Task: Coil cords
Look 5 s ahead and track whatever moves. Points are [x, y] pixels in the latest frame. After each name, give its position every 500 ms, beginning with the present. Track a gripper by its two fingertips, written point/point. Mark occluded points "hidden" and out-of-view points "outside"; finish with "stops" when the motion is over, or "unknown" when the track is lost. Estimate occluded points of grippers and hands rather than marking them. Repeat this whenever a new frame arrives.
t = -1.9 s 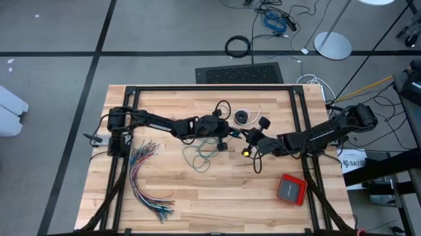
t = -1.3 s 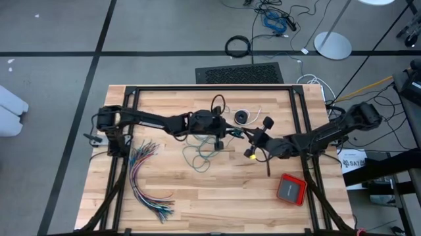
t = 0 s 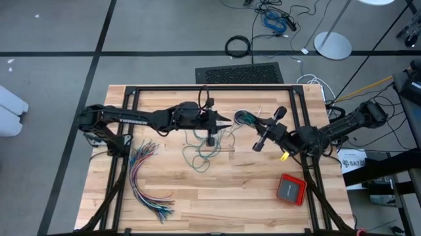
robot's left gripper: [231, 121]/[232, 126] [239, 122]/[240, 127] [239, 118]/[239, 122] [240, 112]/[242, 117] [244, 119]/[245, 123] [245, 120]/[246, 124] [250, 121]/[252, 125] [251, 121]/[252, 125] [248, 116]/[249, 120] stops
robot's right gripper: [250, 116]/[250, 116] [251, 110]/[251, 110] [263, 104]/[263, 104] [263, 105]/[263, 105] [263, 104]/[263, 104] [262, 104]/[262, 104] [261, 103]/[261, 103] [260, 104]/[260, 104] stops

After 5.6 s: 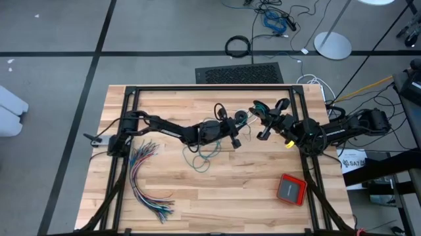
robot's left gripper: [245, 120]/[247, 123] [245, 119]/[246, 121] [246, 121]/[246, 122] [249, 123]/[249, 123] [245, 123]/[245, 123] [246, 126]/[246, 126] [246, 132]/[246, 132] [237, 130]/[237, 130] [241, 130]/[241, 131] [240, 131]/[240, 136] [240, 139]/[239, 144]
robot's right gripper: [257, 106]/[257, 106] [256, 106]/[256, 106] [255, 106]/[255, 106] [252, 104]/[252, 104] [251, 106]/[251, 106] [249, 107]/[249, 107] [248, 109]/[248, 109] [245, 115]/[245, 115] [245, 114]/[245, 114] [248, 112]/[248, 112] [253, 113]/[253, 113]

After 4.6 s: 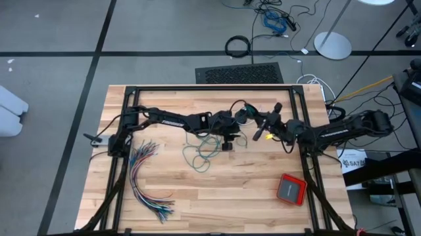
robot's left gripper: [240, 131]/[240, 136] [240, 142]/[238, 147] [229, 145]/[227, 149] [225, 126]/[224, 131] [238, 119]/[240, 124] [239, 123]/[241, 129] [240, 120]/[242, 125] [240, 122]/[242, 126] [236, 122]/[238, 127] [237, 125]/[239, 130] [237, 119]/[239, 124]
robot's right gripper: [250, 111]/[250, 111] [254, 113]/[254, 113] [258, 116]/[258, 116] [257, 124]/[257, 124] [258, 119]/[258, 119] [259, 116]/[259, 116] [256, 116]/[256, 116] stops

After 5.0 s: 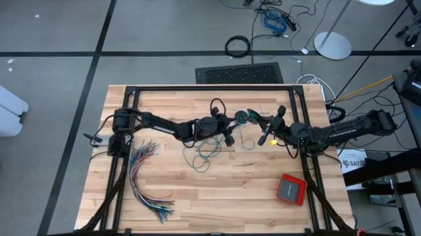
robot's left gripper: [237, 119]/[239, 124] [239, 123]/[240, 123] [235, 131]/[236, 133] [234, 132]/[235, 136] [232, 126]/[233, 130] [234, 121]/[236, 126] [235, 124]/[237, 128] [235, 121]/[237, 126] [236, 124]/[236, 125] [238, 120]/[238, 121] [245, 124]/[245, 124]

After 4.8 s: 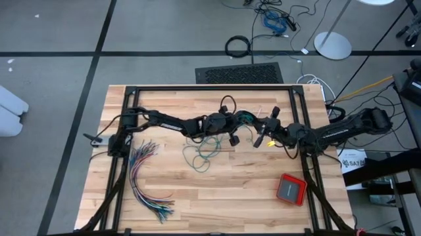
robot's left gripper: [244, 123]/[244, 123] [246, 124]/[246, 124] [243, 130]/[243, 130] [241, 130]/[241, 130] [242, 129]/[242, 131] [232, 130]/[232, 136] [217, 128]/[216, 135] [213, 124]/[213, 131] [225, 124]/[224, 131] [228, 133]/[227, 140] [230, 132]/[230, 139]
robot's right gripper: [248, 117]/[248, 117] [242, 113]/[242, 113] [235, 116]/[235, 116] [235, 117]/[235, 117] [235, 114]/[235, 114] [239, 113]/[239, 113] [242, 121]/[242, 121] [242, 128]/[242, 128] [241, 133]/[241, 133] stops

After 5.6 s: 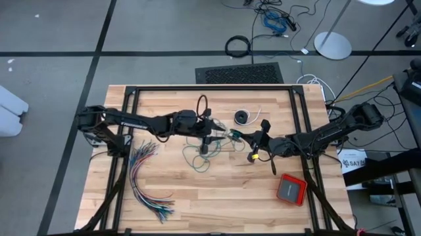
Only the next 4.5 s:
robot's left gripper: [226, 131]/[225, 138] [228, 135]/[228, 142] [230, 134]/[229, 141] [229, 137]/[229, 138] [229, 137]/[229, 137] [227, 135]/[227, 135] [226, 137]/[226, 137] [227, 141]/[227, 141] [227, 143]/[227, 143] [228, 137]/[227, 140]
robot's right gripper: [240, 135]/[240, 135] [240, 135]/[240, 135] [240, 135]/[240, 135] [240, 134]/[240, 134] [239, 135]/[239, 134] [239, 137]/[239, 137] [237, 139]/[237, 139] [235, 142]/[235, 141] [234, 140]/[234, 139] [235, 134]/[235, 134]

